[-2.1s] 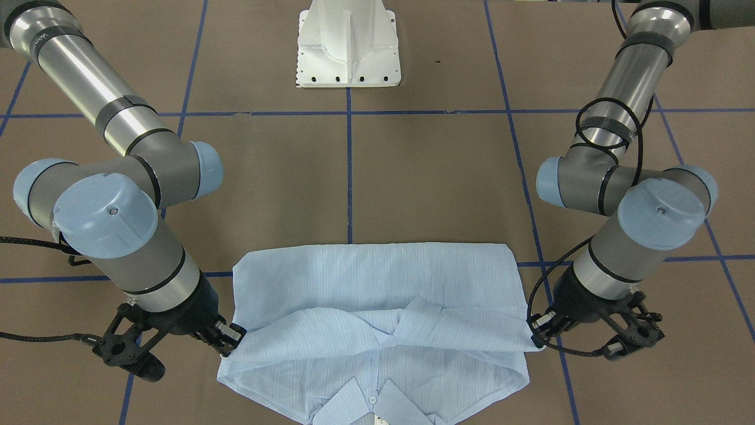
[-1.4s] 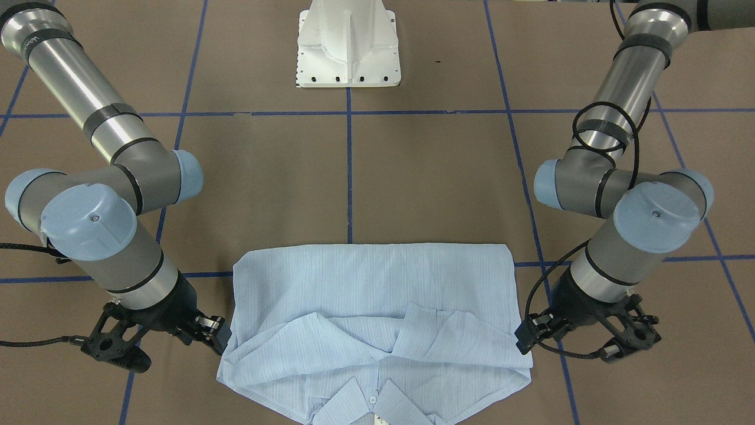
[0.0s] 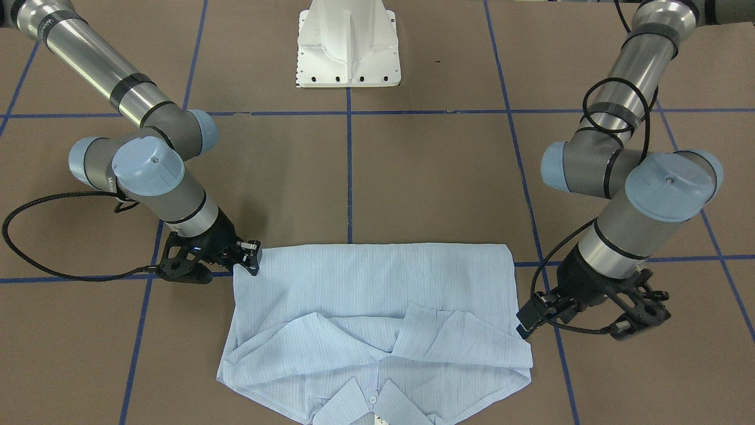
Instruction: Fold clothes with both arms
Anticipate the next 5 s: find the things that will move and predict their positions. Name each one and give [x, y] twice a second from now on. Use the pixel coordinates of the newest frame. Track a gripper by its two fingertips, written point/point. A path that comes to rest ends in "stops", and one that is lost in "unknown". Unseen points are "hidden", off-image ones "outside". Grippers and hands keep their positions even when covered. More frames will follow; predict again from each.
light blue shirt: [375, 332] [362, 323] [349, 315] [327, 281] [295, 223] [264, 165] stops
robot's left gripper: [560, 321]/[522, 334] [564, 317]/[526, 330] [569, 304]/[533, 315] [567, 290]/[532, 301] [560, 284]/[525, 294] [532, 272]/[496, 279] [447, 220]/[412, 224] [386, 179]/[354, 186] [394, 179]/[364, 187] [390, 181]/[368, 187] [376, 182]/[376, 182]
robot's right gripper: [256, 272]/[234, 270] [240, 263]/[240, 263] [221, 230]/[221, 230] [201, 142]/[200, 142] [235, 54]/[234, 54] [257, 35]/[238, 41] [273, 65]/[240, 77] [252, 95]/[217, 106] [249, 101]/[214, 111] stops

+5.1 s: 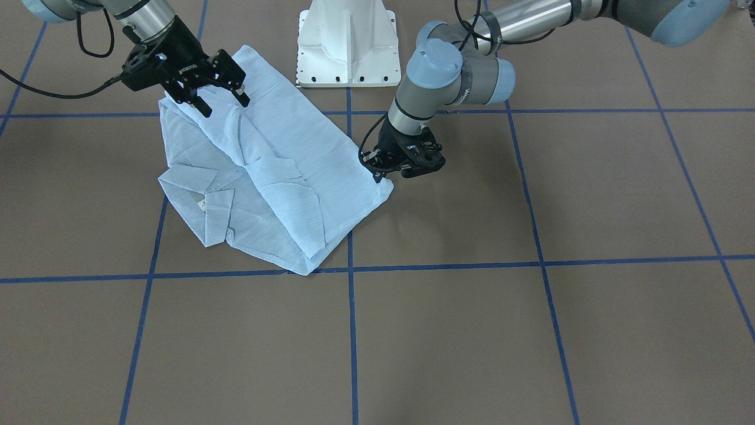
light blue shirt: [264, 165] [297, 188] [316, 209] [325, 228] [335, 247] stops
robot's left gripper: [378, 182]/[378, 182] [409, 216]/[409, 216] [412, 288]/[411, 288] [414, 340]/[414, 340] [421, 344]/[413, 347] [468, 302]/[428, 308] [503, 245]/[462, 247] [509, 233]/[469, 235] stops
robot's right gripper: [245, 107]/[210, 117] [239, 115]/[204, 123] [235, 123]/[200, 131] [237, 126]/[202, 134] [241, 133]/[205, 140] [279, 147]/[239, 151] [315, 149]/[273, 155] [336, 147]/[298, 156] [340, 144]/[304, 155] stops

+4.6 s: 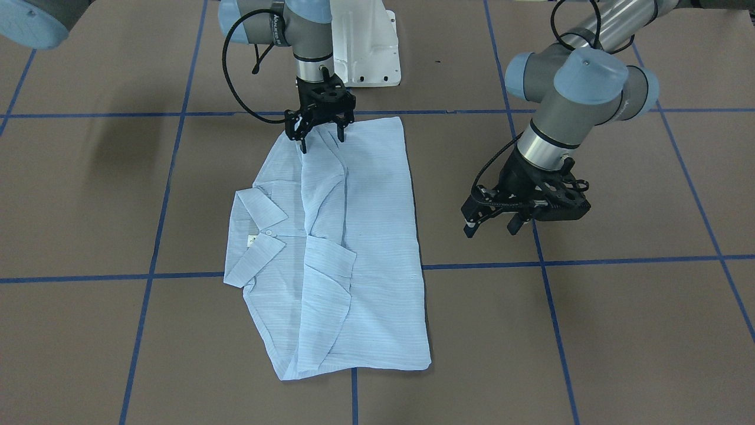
robot's left gripper: [508, 233]/[468, 235] [507, 233]/[467, 235] [505, 233]/[465, 235] [500, 232]/[460, 234] [493, 228]/[453, 229] stops
robot's right gripper: [339, 143]/[304, 153] [336, 143]/[303, 153] [331, 145]/[297, 155] [322, 151]/[287, 160] [294, 150]/[257, 158] [250, 151]/[212, 157] [265, 159]/[224, 166] [310, 194]/[270, 202] [329, 223]/[289, 232] [316, 230]/[277, 240] [271, 244]/[229, 255]

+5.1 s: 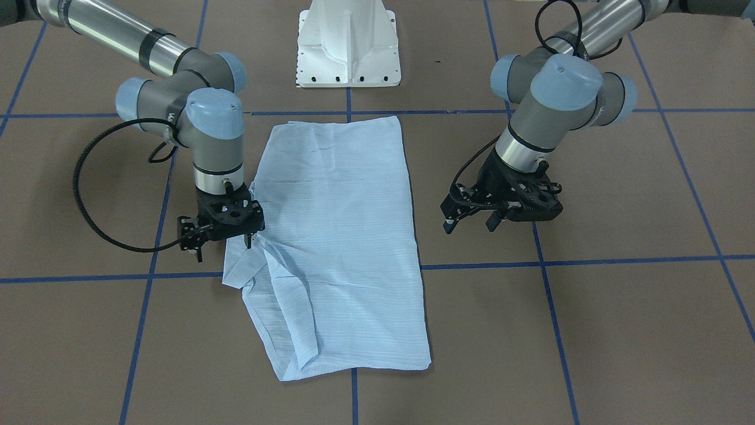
robot's left gripper: [487, 230]/[447, 231] [484, 229]/[444, 230] [477, 225]/[437, 226] [431, 182]/[394, 180] [406, 137]/[372, 141] [411, 129]/[379, 135] [405, 124]/[376, 129] [400, 123]/[375, 127] [400, 124]/[377, 128] [396, 125]/[378, 128] [393, 127]/[379, 130]
robot's right gripper: [248, 247]/[204, 259] [219, 247]/[171, 261] [232, 242]/[183, 257] [249, 211]/[202, 225] [248, 178]/[205, 184] [252, 161]/[211, 165] [253, 160]/[211, 164] [251, 161]/[209, 165] stops

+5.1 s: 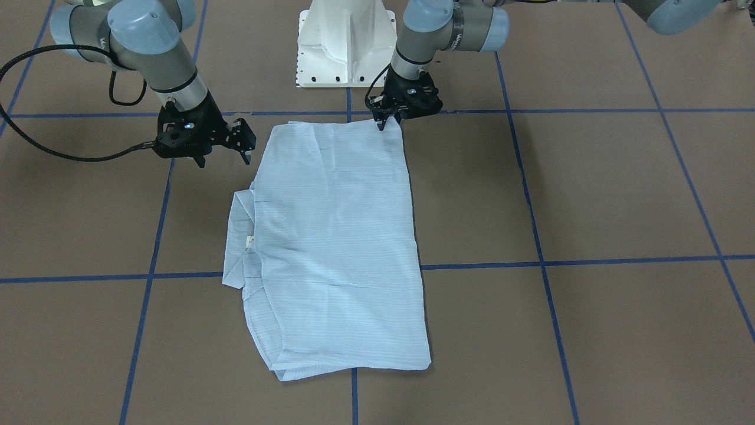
robot's right gripper: [247, 163]/[205, 166] [246, 163]/[205, 166] [247, 162]/[206, 165] [266, 153]/[227, 151] [293, 137]/[260, 128] [306, 127]/[275, 113] [306, 137]/[276, 121] stops

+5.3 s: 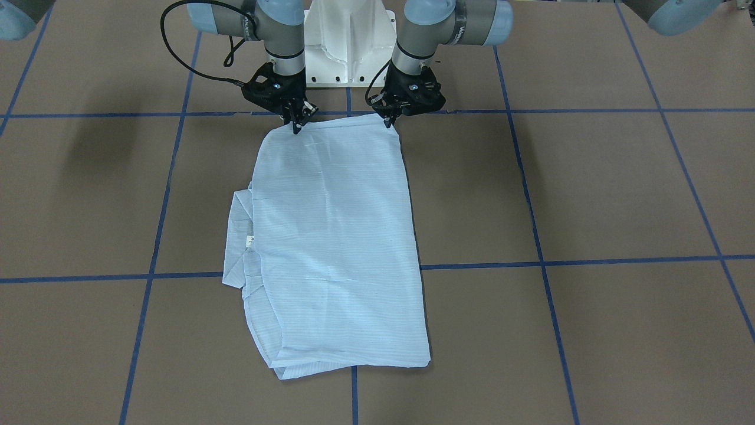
light blue shirt: [333, 247] [333, 246] [335, 222] [338, 194] [342, 167] [343, 178] [345, 197] [346, 210] stops
robot's left gripper: [387, 127]/[387, 127] [387, 126]/[386, 126] [382, 113]/[382, 113] [386, 74]/[385, 74] [398, 42]/[397, 42] [408, 80]/[407, 80] [414, 131]/[413, 131] [422, 181]/[422, 181] [429, 214]/[429, 214] [427, 231]/[426, 231] [425, 239]/[424, 239]
robot's right gripper: [297, 133]/[287, 128] [295, 129]/[295, 129] [300, 117]/[299, 117] [305, 84]/[305, 84] [309, 49]/[309, 49] [305, 98]/[305, 97] [305, 142]/[305, 142] [308, 192]/[308, 192] [314, 234]/[314, 233] [312, 255]/[311, 254] [313, 261]/[313, 261]

